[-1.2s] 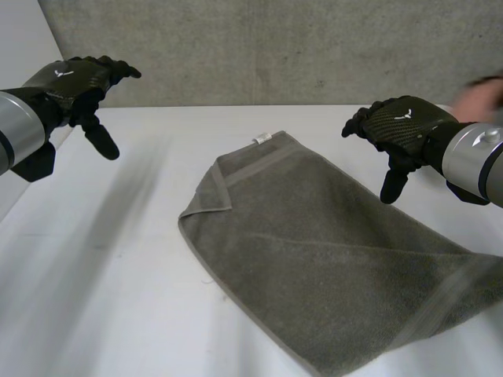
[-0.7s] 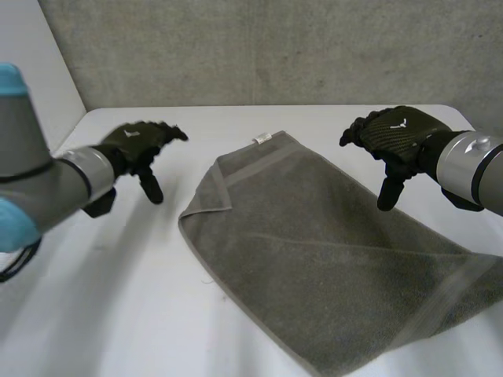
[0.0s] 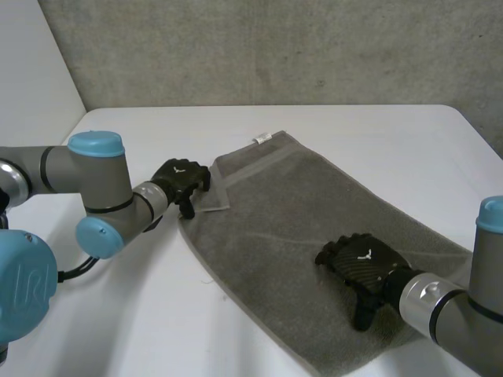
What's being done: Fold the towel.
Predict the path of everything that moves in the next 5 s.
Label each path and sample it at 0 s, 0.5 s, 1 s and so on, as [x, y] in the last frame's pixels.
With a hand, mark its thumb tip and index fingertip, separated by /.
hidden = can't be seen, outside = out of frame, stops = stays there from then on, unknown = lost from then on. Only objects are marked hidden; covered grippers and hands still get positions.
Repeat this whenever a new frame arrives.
gray towel: [324, 251] [323, 245] [322, 239] [322, 211] [291, 172] [246, 187] [251, 214] [251, 214] [251, 208] [249, 199] [247, 197]
left black-gloved robot hand: [189, 216]/[207, 188] [187, 204]/[201, 180] [185, 192]/[195, 172] [174, 139]/[181, 123] [143, 102]/[148, 85] [132, 177]/[131, 143] [153, 223]/[169, 167] [163, 245]/[201, 195] [173, 265]/[218, 219] [180, 266]/[214, 225] [180, 259]/[201, 231]
right black-gloved robot hand: [360, 328]/[318, 262] [350, 327]/[317, 273] [341, 326]/[316, 284] [350, 247]/[331, 217] [366, 154]/[344, 131] [354, 223]/[325, 197] [346, 281]/[311, 235] [348, 282]/[321, 236] [352, 260]/[335, 226] [361, 219]/[348, 196] [373, 202]/[359, 178]

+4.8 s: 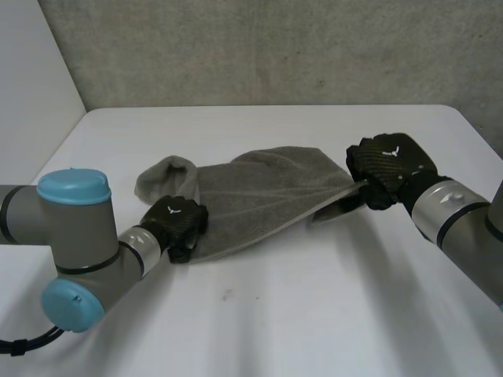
gray towel: [245, 197] [250, 198] [254, 198] [259, 199] [262, 201] [270, 217] [266, 154] [257, 97] [267, 179] [272, 185] [268, 186]
left black-gloved robot hand: [183, 259]/[204, 230] [176, 260]/[197, 231] [169, 260]/[190, 233] [163, 261]/[184, 234] [154, 251]/[178, 230] [132, 273]/[163, 246] [119, 286]/[153, 256] outside [115, 202]/[126, 184] [95, 210]/[107, 191] [87, 217]/[102, 196]
right black-gloved robot hand: [373, 204]/[358, 180] [375, 198]/[361, 175] [377, 192]/[364, 169] [379, 185]/[367, 164] [381, 202]/[366, 179] [393, 245]/[368, 224] [401, 272]/[370, 251] outside [365, 229]/[343, 193] [385, 247]/[373, 208] [405, 249]/[390, 224]

